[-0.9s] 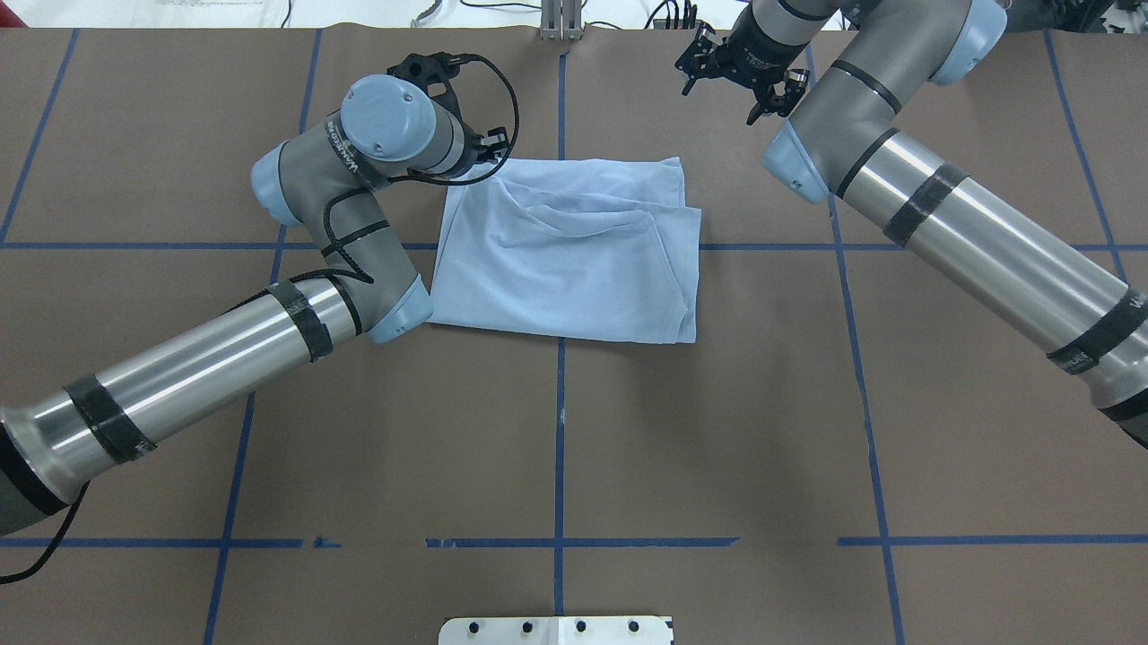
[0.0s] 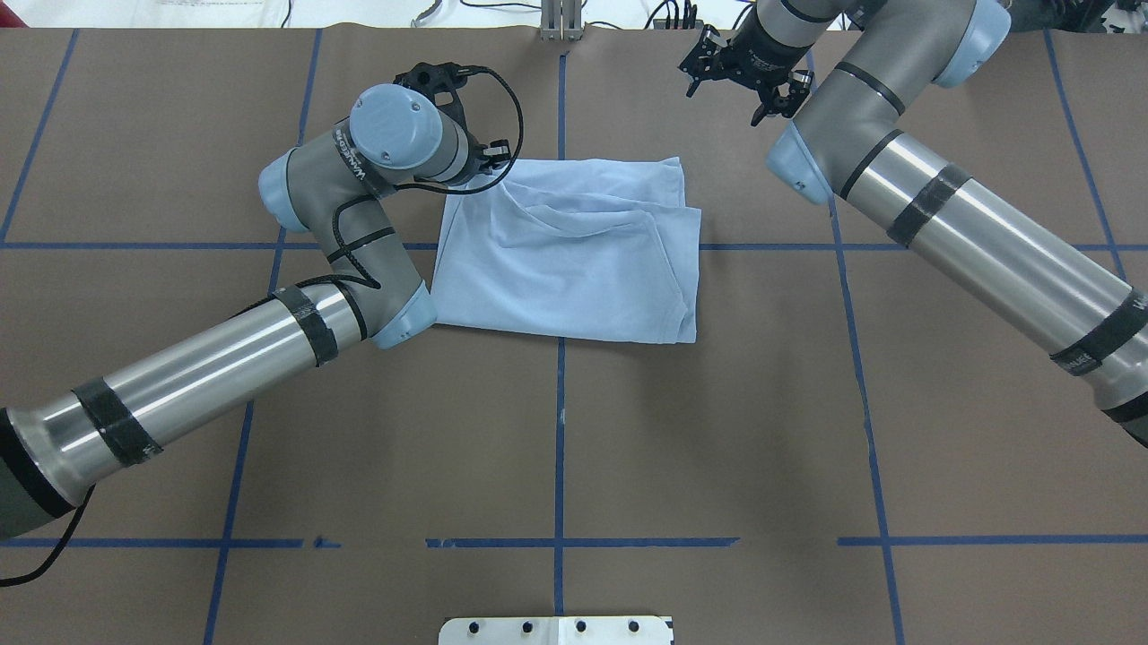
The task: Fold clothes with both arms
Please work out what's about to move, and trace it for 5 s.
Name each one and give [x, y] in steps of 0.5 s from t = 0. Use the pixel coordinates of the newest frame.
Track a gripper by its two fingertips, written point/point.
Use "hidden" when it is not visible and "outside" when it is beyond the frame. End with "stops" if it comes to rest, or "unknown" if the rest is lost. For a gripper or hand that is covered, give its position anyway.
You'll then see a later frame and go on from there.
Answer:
light blue folded shirt: [567, 249] [567, 249] [567, 249] [557, 236] [547, 223] [538, 211] stops
robot's left gripper: [470, 172]/[488, 168] [474, 174]/[492, 170] [481, 174]/[485, 173] [480, 149]/[481, 148] [449, 102]/[450, 102] [428, 100]/[461, 92] [370, 96]/[429, 84] [199, 90]/[262, 87] outside/[25, 127] outside outside
robot's right gripper: [692, 94]/[751, 120] [693, 95]/[751, 121] [694, 98]/[752, 124] [694, 99]/[753, 125] [695, 98]/[753, 124] [699, 100]/[757, 126] [749, 96]/[809, 117] [914, 96]/[974, 106] [1106, 157]/outside outside outside

